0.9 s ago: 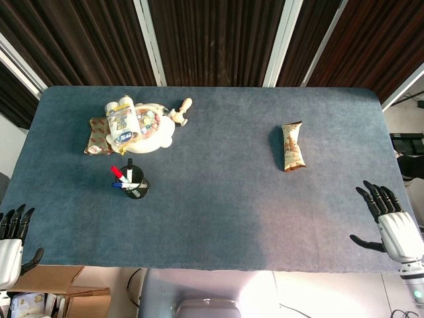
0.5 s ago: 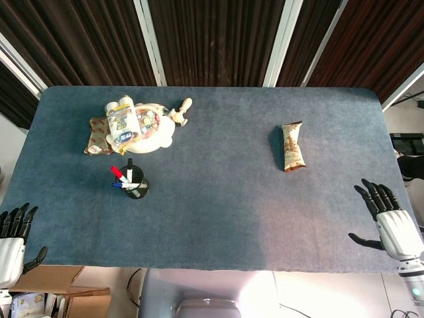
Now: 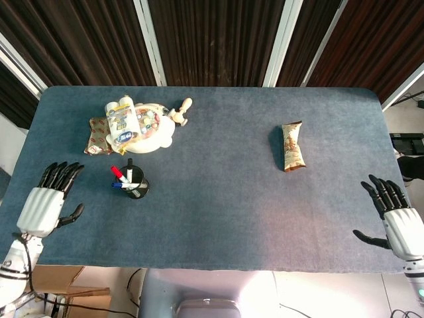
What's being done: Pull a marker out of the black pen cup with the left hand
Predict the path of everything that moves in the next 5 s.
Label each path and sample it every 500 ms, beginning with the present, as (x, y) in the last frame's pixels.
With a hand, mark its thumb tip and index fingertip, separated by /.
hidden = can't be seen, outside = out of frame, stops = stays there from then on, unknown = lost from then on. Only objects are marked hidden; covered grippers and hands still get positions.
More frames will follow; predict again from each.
red-capped marker: (125, 181) (125, 181) (125, 181) (125, 181) (125, 181) (126, 178) (123, 179) (126, 175) (170, 168) (175, 164) (175, 183)
left hand: (83, 204)/(84, 166) (119, 177)/(130, 146) (115, 180)/(123, 153) (117, 178)/(122, 162) (118, 177)/(121, 164) (118, 177)/(118, 168) (114, 178)/(114, 171) (118, 178)/(117, 169) (165, 173)/(166, 165) (176, 167)/(181, 144) (147, 178)/(154, 132)

